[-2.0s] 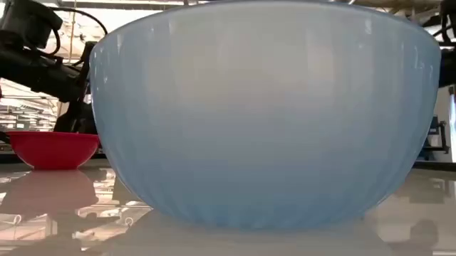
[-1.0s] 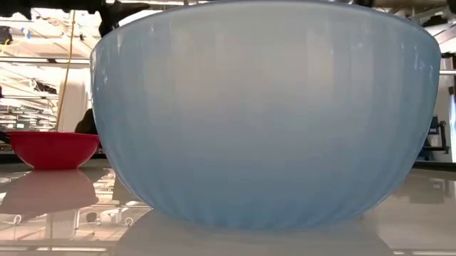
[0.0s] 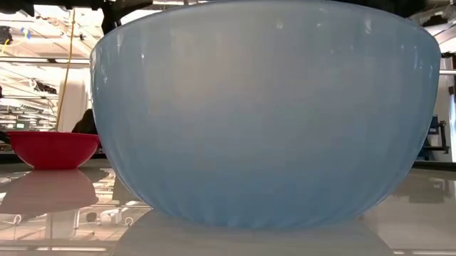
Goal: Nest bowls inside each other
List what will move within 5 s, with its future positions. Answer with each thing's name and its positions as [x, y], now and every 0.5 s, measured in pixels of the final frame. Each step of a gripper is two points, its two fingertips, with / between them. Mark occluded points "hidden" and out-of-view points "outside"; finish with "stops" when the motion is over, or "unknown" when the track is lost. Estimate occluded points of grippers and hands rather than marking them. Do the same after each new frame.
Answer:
large light blue bowl: [266, 112] [275, 78] [285, 44] [357, 25] [432, 38] hidden hidden hidden hidden hidden hidden
robot's left gripper: [153, 1]/outside outside outside [153, 0]/outside [153, 2]/outside [153, 3]/outside [153, 4]/outside [153, 4]/outside [153, 16]/[151, 2] [151, 27]/[151, 13] [152, 27]/[152, 14]
robot's right gripper: [280, 90]/[286, 123] [278, 141]/[287, 172] [269, 143]/[269, 144] [347, 84]/[348, 85] outside outside outside outside outside [405, 19]/[411, 53] [306, 12]/[311, 38]

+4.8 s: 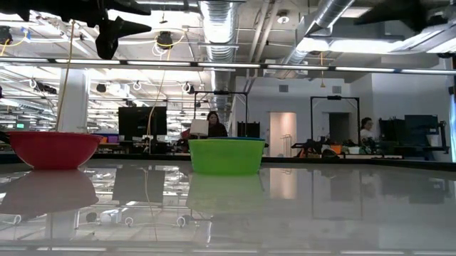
teal bowl: [237, 151] [237, 151] [237, 151] [237, 151] [240, 144] [261, 105] [320, 50] [408, 24] hidden hidden hidden
robot's left gripper: [152, 28]/[151, 15] [152, 27]/[152, 14] [152, 27]/[152, 14] [161, 45]/[164, 33] [179, 46]/[182, 34] [179, 35]/[182, 23] [178, 27]/[179, 15] stops
robot's right gripper: [342, 14]/[350, 39] [267, 42]/[270, 63] [246, 109]/[249, 116] [235, 140]/[236, 143] [234, 159]/[234, 159] [255, 109]/[255, 110] [306, 38]/[306, 40] outside outside outside outside

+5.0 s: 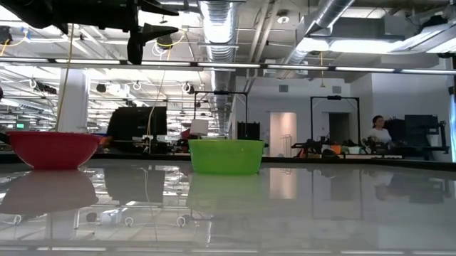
green bowl: [227, 156] [227, 156] [227, 156] [227, 156] [227, 156] [227, 156] [227, 156] [227, 156] [234, 149] [265, 132] [344, 36]
robot's left gripper: [179, 28]/[180, 15] [179, 29]/[180, 16] [179, 30]/[180, 17] [179, 30]/[180, 17] [179, 32]/[180, 19] [165, 60]/[165, 46] [154, 64]/[154, 49] [155, 65]/[156, 50] [155, 65]/[156, 50] [156, 66]/[158, 52] [157, 67]/[159, 54]
robot's right gripper: outside outside outside outside outside outside [295, 37]/[296, 60] [251, 114]/[245, 126] [241, 182]/[237, 186] [260, 138]/[259, 139] [345, 32]/[345, 33]

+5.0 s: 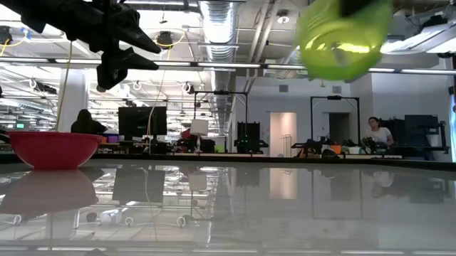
red bowl: [55, 149] [55, 149] [55, 149] [55, 149] [55, 149] [55, 149] [55, 149] [55, 149] [100, 112] [175, 51] [280, 20]
robot's left gripper: [157, 67]/[159, 54] [157, 67]/[159, 54] [157, 68]/[159, 54] [158, 67]/[159, 54] [157, 67]/[159, 54] [122, 94]/[126, 80] [97, 99]/[104, 88] [51, 125]/[54, 120] [42, 163]/[42, 164] [182, 25]/[182, 25] outside
robot's right gripper: [345, 32]/[345, 33] outside outside outside outside outside/[410, 2] outside/[377, 3] outside/[376, 6] outside/[377, 3] outside/[374, 7] outside

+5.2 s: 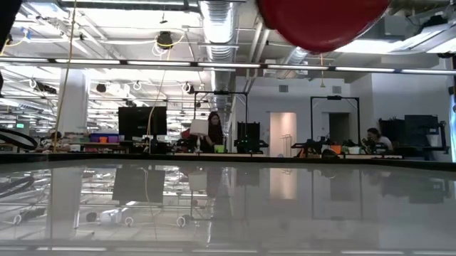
red bowl: [324, 11] hidden hidden hidden hidden [442, 9] hidden hidden hidden hidden hidden

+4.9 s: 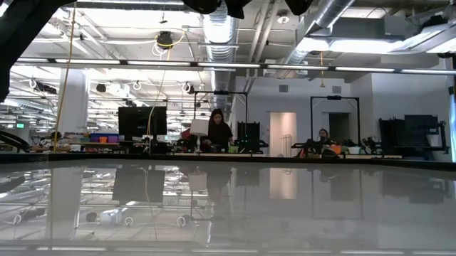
robot's left gripper: outside outside outside outside outside outside outside outside outside [126, 20]/[123, 5] [137, 54]/[134, 39]
robot's right gripper: outside outside outside outside outside outside [401, 2]/[396, 15] [384, 18]/[384, 28] [376, 46]/[381, 52] [387, 74]/[395, 76] [381, 97]/[387, 103]

